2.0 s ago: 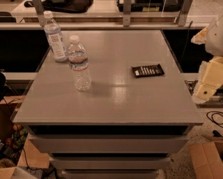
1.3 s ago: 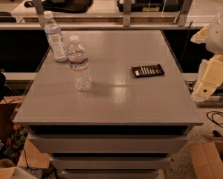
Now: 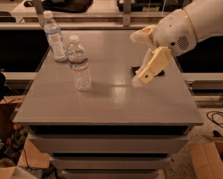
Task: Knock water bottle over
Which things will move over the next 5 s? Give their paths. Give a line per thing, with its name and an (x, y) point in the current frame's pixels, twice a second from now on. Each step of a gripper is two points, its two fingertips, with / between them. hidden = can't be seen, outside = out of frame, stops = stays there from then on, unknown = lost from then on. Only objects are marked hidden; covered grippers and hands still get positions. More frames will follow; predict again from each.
clear water bottle with red and blue label: (79, 64) (79, 64) (79, 64) (79, 64) (79, 64) (79, 64) (79, 64) (79, 64) (77, 63) (80, 62) (86, 60)
robot gripper: (135, 84)/(131, 37) (134, 85)/(132, 38) (124, 83)/(126, 39) (110, 81)/(118, 40) (95, 78)/(110, 41) (81, 77)/(96, 41) (70, 79)/(85, 44) (65, 75)/(78, 49) (65, 68)/(74, 55) (69, 68)/(77, 55) (75, 66)/(82, 52)

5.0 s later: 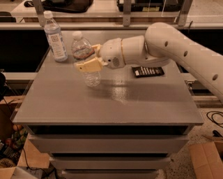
clear water bottle with red and blue label: (86, 60) (86, 57) (87, 53) (88, 51) (88, 50) (89, 51) (93, 52) (101, 58) (104, 63) (105, 67) (104, 66)
robot gripper: (75, 66)/(82, 52) (78, 64)/(83, 50) (80, 63)/(83, 48) (82, 62)/(84, 46) (82, 62)/(83, 46) (84, 62)/(86, 47) (91, 64)/(92, 50) (100, 69)/(101, 56) (103, 75)/(104, 62) (104, 81)/(105, 64) (105, 87)/(106, 62)

